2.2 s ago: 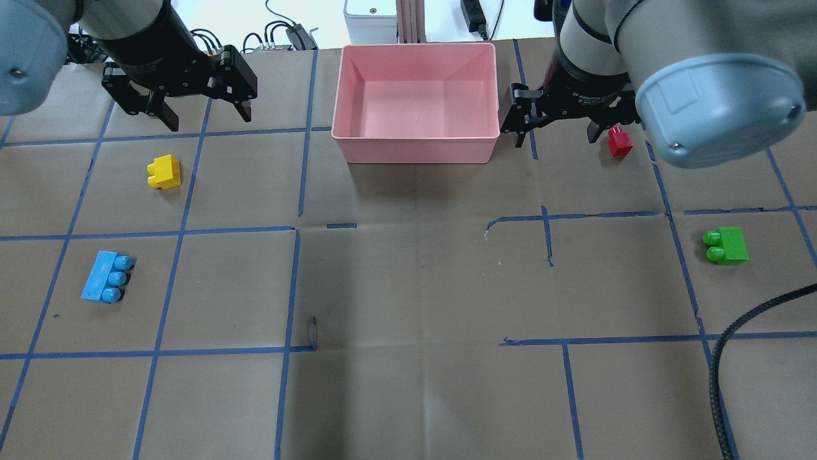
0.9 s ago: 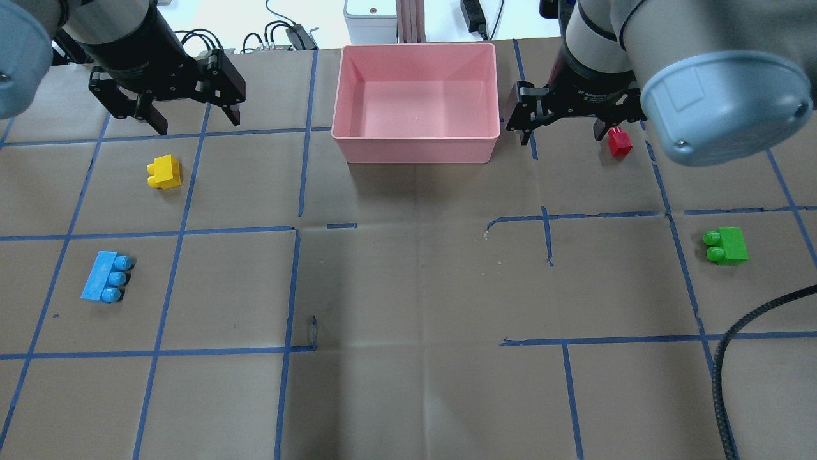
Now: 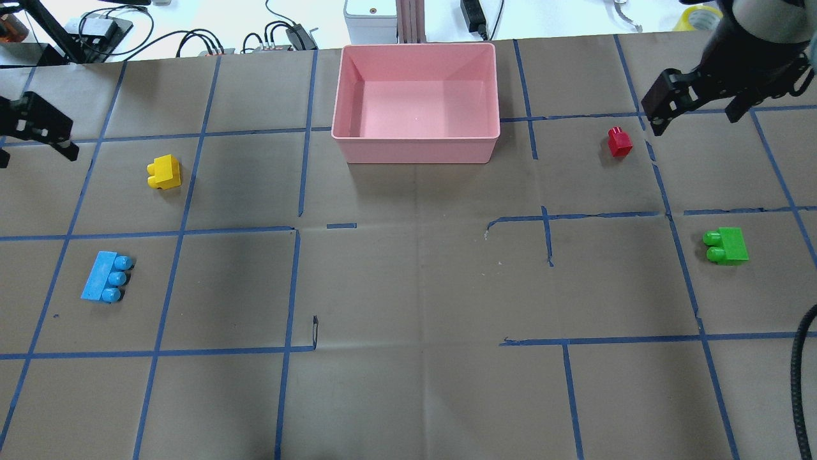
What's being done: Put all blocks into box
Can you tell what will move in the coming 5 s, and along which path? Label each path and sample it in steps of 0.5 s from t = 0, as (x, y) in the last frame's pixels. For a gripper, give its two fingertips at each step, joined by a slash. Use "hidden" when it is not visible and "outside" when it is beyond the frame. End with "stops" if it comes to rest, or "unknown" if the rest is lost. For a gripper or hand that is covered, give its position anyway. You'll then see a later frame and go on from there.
blue three-stud block: (107, 277) (107, 277) (107, 277) (107, 277) (107, 277) (107, 277) (107, 277) (107, 277) (106, 276) (88, 264) (29, 206)
green two-stud block: (725, 245) (725, 245) (725, 245) (725, 245) (725, 245) (725, 245) (725, 245) (725, 245) (726, 245) (733, 245) (766, 219)
robot's left gripper: (16, 162)/(79, 154) outside outside/(29, 232) (39, 237)/(81, 241) (69, 254)/(109, 257) (89, 265)/(127, 268) (95, 262)/(133, 267) (100, 264)/(136, 269) (107, 266)/(132, 269) (91, 252)/(117, 256) (36, 192)/(66, 195)
robot's right gripper: (656, 130)/(725, 118) (715, 154)/(782, 146) (723, 190)/(786, 186) (725, 212)/(785, 211) (730, 219)/(784, 220) (720, 232)/(770, 234) (710, 239)/(759, 241) (707, 244)/(754, 245) (706, 247)/(750, 248) (714, 248)/(745, 248) (742, 222)/(776, 220)

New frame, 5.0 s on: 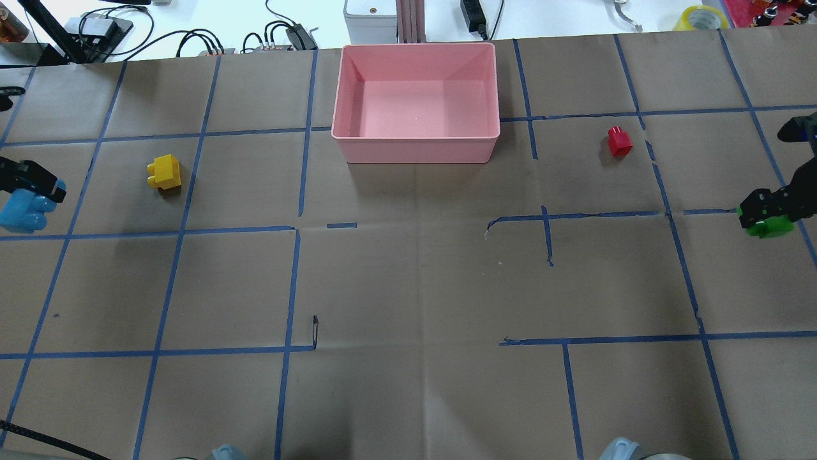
blue three-stud block: (29, 207) (44, 153) (100, 101) (178, 73) (262, 59) (309, 66) (350, 76) (387, 86) (389, 96) (390, 106) (392, 116)
green two-stud block: (766, 220) (661, 149) (551, 95) (491, 95) (445, 121) stops
robot's left gripper: (37, 193)/(67, 196) (41, 138)/(73, 138) (112, 84)/(145, 81) (206, 55)/(239, 50) (269, 55)/(300, 49) (282, 55)/(312, 49) (336, 61)/(365, 53) (373, 82)/(399, 74) (368, 76)/(407, 64) (303, 38)/(348, 21) (162, 46)/(213, 31)
robot's right gripper: (741, 223)/(776, 221) (657, 149)/(686, 142) (520, 95)/(541, 88) (446, 65)/(464, 54) (430, 70)/(456, 51) (474, 76)/(502, 56) (592, 108)/(633, 91) (630, 131)/(680, 126) (612, 139)/(657, 136) (600, 146)/(641, 144) (604, 154)/(632, 152)

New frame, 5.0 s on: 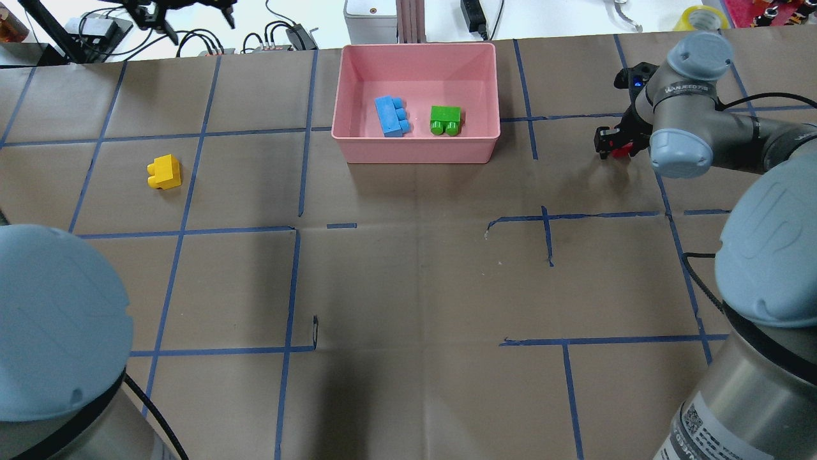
small red block: (619, 144) (618, 141) (602, 107) (498, 56) (457, 69) (436, 85) (448, 86) stops
yellow block: (163, 172) (163, 172) (163, 172) (163, 172) (163, 172) (162, 171) (146, 157) (109, 114) (174, 79) (241, 57) (298, 63)
robot's left gripper: (165, 45)/(215, 30) (70, 96)/(119, 83) (97, 139)/(140, 126) (128, 168)/(168, 155) (140, 175)/(178, 163) (149, 179)/(180, 169) (139, 164)/(165, 158) (89, 120)/(119, 114) (124, 71)/(157, 68) (263, 57)/(296, 59) (337, 58)/(367, 60)
robot's right gripper: (604, 154)/(632, 152) (613, 151)/(628, 149) (615, 119)/(632, 116) (491, 75)/(506, 69) (414, 43)/(427, 35) (401, 52)/(427, 35) (408, 53)/(443, 33) (455, 72)/(497, 53) (502, 123)/(556, 104) (542, 185)/(612, 176) (581, 197)/(658, 188)

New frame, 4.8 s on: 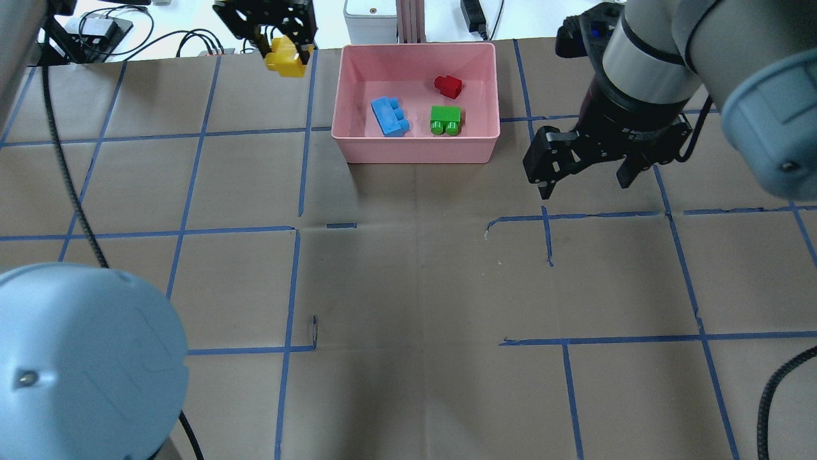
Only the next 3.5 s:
yellow block: (286, 56) (318, 75) (351, 94) (364, 103) stops
robot's left gripper: (320, 56)/(351, 58) (350, 66)/(377, 69) (351, 75)/(384, 78) (330, 51)/(375, 54) (260, 55)/(312, 61) (204, 111)/(260, 122) (194, 138)/(253, 149) (191, 138)/(251, 149)

